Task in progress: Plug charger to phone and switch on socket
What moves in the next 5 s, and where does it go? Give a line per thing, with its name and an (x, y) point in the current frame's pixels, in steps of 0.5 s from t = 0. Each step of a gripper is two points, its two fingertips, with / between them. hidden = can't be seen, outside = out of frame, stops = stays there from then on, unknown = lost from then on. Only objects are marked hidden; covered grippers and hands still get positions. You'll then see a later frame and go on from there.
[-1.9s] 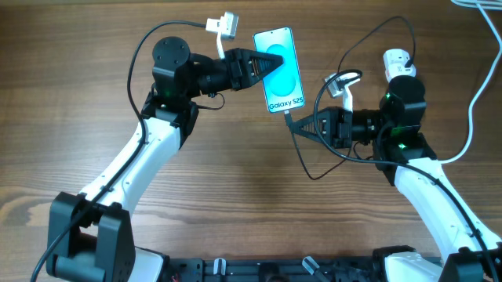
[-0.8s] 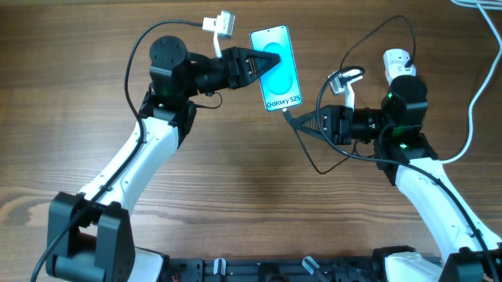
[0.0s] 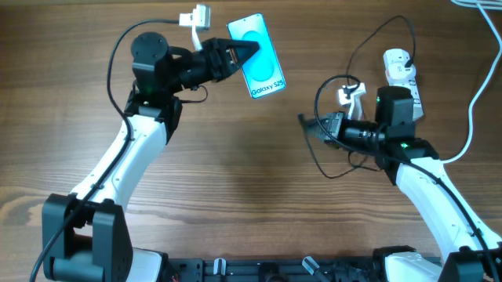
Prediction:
blue Galaxy S25 phone: (256, 56) (256, 62) (244, 57) (246, 60) (247, 64) (260, 70) (272, 77) (275, 63) (272, 60) (266, 60) (272, 62)
black charger cable plug: (302, 121) hidden hidden hidden (299, 153) (293, 142) (286, 131) (284, 124) (283, 115) (288, 113) (288, 113)
robot's left gripper: (258, 48)/(258, 47) (257, 53)/(257, 53) (244, 49)/(245, 49) (245, 51)/(245, 51) (248, 56)/(248, 55) (258, 65)/(259, 65) (275, 68)/(275, 68) (276, 50)/(276, 50) (273, 51)/(274, 51) (268, 51)/(268, 50) (275, 53)/(275, 53)
robot's right gripper: (304, 125)/(305, 125) (321, 140)/(322, 141) (316, 134)/(321, 136) (320, 135)/(322, 135) (298, 155)/(298, 155) (291, 149)/(291, 149) (286, 135)/(287, 135) (285, 128)/(285, 127) (284, 120)/(284, 120) (289, 118)/(289, 118) (289, 117)/(289, 117)

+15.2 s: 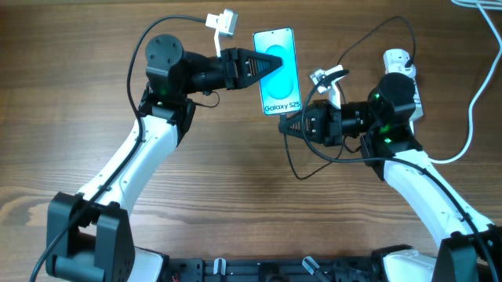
blue Galaxy S25 phone: (278, 71) (281, 78) (283, 80) (281, 87) (268, 101) (260, 122) (269, 136) stops
black charger cable plug: (283, 119) (284, 125) (286, 127) (282, 133) (269, 145) (261, 159) (268, 168) stops
robot's left gripper: (281, 64)/(281, 64) (285, 70)/(285, 70) (289, 74)/(289, 74) (291, 83)/(291, 83) (251, 77)/(251, 76) (269, 115)/(269, 114) (270, 131)/(273, 130) (266, 131)/(271, 128) (259, 131)/(263, 128) (217, 126)/(222, 121) (140, 164)/(183, 170)
robot's right gripper: (280, 127)/(280, 127) (281, 132)/(281, 132) (282, 135)/(282, 135) (283, 132)/(282, 131) (289, 116)/(287, 112) (305, 108)/(311, 109) (306, 113)/(314, 115) (309, 119)/(317, 121) (309, 119)/(318, 122) (342, 118)/(346, 121) (428, 97)/(428, 97)

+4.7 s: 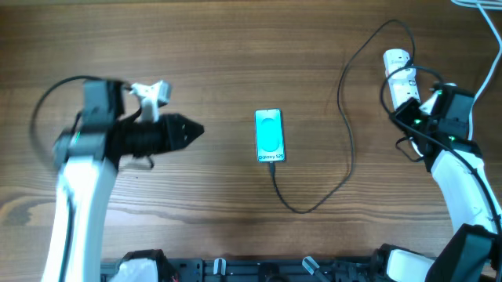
robot's left gripper: (193, 132)/(202, 130) (107, 197)/(160, 202) (99, 221)/(151, 215) (99, 221)/(151, 215) (99, 221)/(151, 215) (99, 221)/(151, 215) (99, 221)/(151, 215) (96, 217)/(149, 212) (116, 155)/(166, 164) (148, 133)/(189, 147) (160, 145)/(196, 155)
robot's right gripper: (401, 108)/(401, 109) (425, 96)/(426, 96) (427, 74)/(428, 74) (412, 82)/(412, 82) (416, 81)/(416, 81) (414, 79)/(415, 79) (411, 81)/(412, 81) (388, 101)/(388, 101) (426, 76)/(426, 76) (465, 93)/(468, 95) (471, 125)/(486, 132)

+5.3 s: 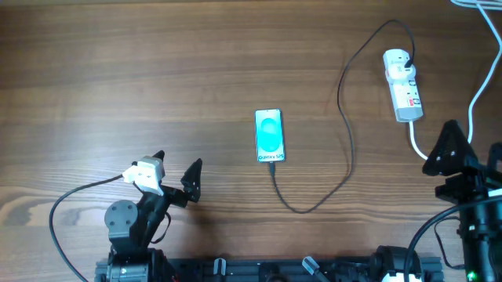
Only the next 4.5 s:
robot's left gripper: (164, 152)/(199, 160) (164, 153)/(199, 161) (164, 153)/(199, 160) (164, 153)/(199, 161) (164, 153)/(199, 161) (164, 153)/(199, 161) (158, 148)/(195, 158) (151, 148)/(189, 153) stops
robot's right gripper: (449, 122)/(495, 142) (410, 171)/(454, 194) (385, 142)/(428, 148) (369, 141)/(405, 143) (366, 143)/(405, 142) stops

